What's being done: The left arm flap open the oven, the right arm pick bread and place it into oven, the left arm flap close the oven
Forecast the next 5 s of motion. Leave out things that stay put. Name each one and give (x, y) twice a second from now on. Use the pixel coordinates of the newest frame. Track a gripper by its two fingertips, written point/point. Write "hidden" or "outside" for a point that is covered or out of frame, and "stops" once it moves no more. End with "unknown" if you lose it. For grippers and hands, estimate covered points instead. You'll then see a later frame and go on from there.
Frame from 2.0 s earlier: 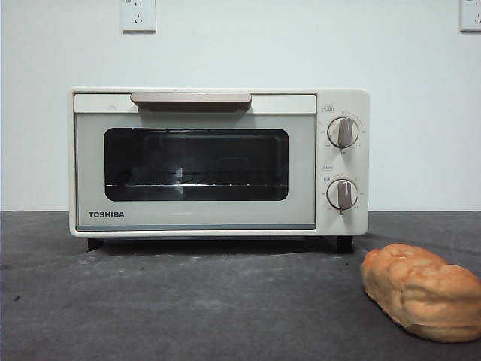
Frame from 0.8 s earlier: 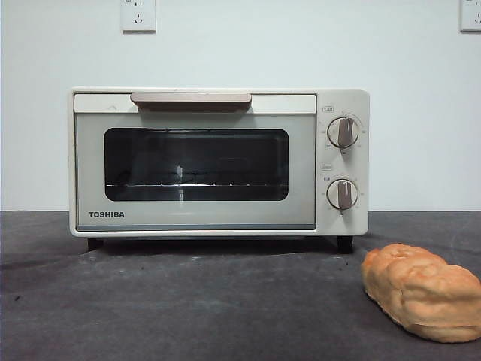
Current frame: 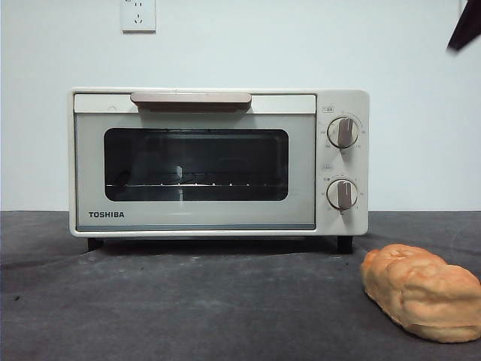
golden bread loaf: (425, 293) (425, 293) (423, 285) (419, 215) (419, 113) (423, 93) (424, 94) (424, 94) (422, 93) (334, 105) (249, 130)
oven door with glass window: (195, 162) (195, 162) (195, 162) (195, 162) (195, 162) (194, 162) (192, 165) (188, 190) (185, 235) (185, 247) (185, 247)
left gripper: outside outside outside outside (124, 50)/(129, 44) (182, 95)/(188, 89) (197, 109)/(204, 105) (170, 149)/(179, 145) (157, 127)/(167, 124) (63, 76)/(70, 72) outside
right gripper: (452, 50)/(479, 60) (376, 225)/(445, 235) (372, 275)/(433, 268) (377, 207)/(426, 199) (377, 106)/(425, 97) (381, 87)/(429, 77) (382, 88)/(429, 77) (382, 88)/(429, 77) (379, 87)/(427, 77) (298, 93)/(346, 93) (229, 114)/(268, 125)

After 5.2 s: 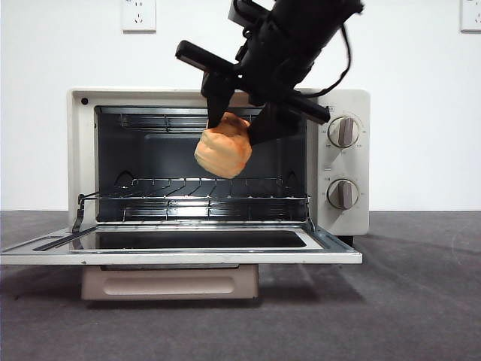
golden bread loaf: (223, 146) (230, 168) (232, 174) stops
left gripper: outside outside outside outside outside outside outside (0, 56)/(4, 50) (0, 142)/(3, 137) (10, 217)/(18, 210) (23, 252)/(32, 244)
right gripper: (212, 128)/(244, 143) (214, 155)/(251, 167) (205, 154)/(261, 171) (208, 105)/(268, 128) (243, 43)/(304, 73) (296, 9)/(353, 42) (325, 0)/(379, 31) (331, 0)/(385, 29) stops

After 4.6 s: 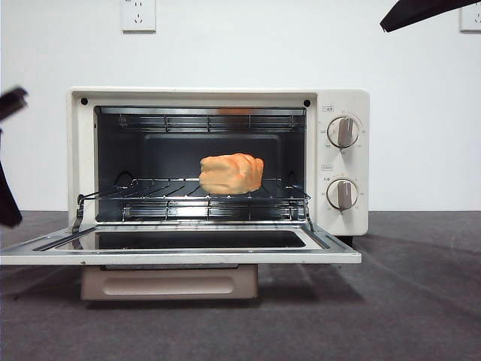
golden bread loaf: (232, 174) (232, 174) (232, 173) (233, 166) (233, 159) (232, 167) stops
oven door with glass window: (185, 247) (185, 247) (186, 244) (187, 218) (190, 177) (195, 162) stops
left gripper: (12, 227)/(21, 220) (25, 256)/(34, 249) (36, 270)/(45, 263) (46, 248)/(52, 241) (58, 211)/(62, 202) (76, 169)/(79, 162) outside outside outside outside outside
right gripper: (329, 0)/(383, 28) (329, 0)/(383, 28) (329, 0)/(383, 28) (329, 0)/(383, 28) (329, 0)/(383, 28) (329, 0)/(383, 28) (331, 0)/(385, 24) (328, 0)/(381, 17) (313, 0)/(365, 4) stops

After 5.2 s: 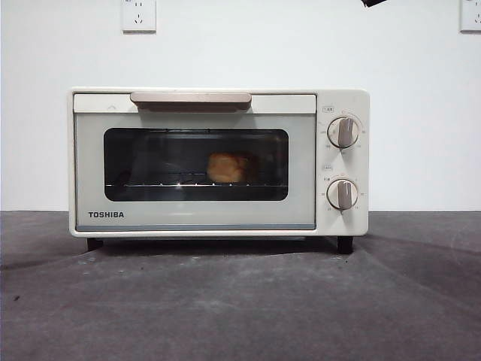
right gripper: (313, 0)/(365, 4) (313, 0)/(365, 4) (313, 0)/(365, 4) (313, 0)/(365, 4) (313, 0)/(365, 4) (318, 0)/(369, 2) (395, 0)/(450, 11) outside outside outside outside

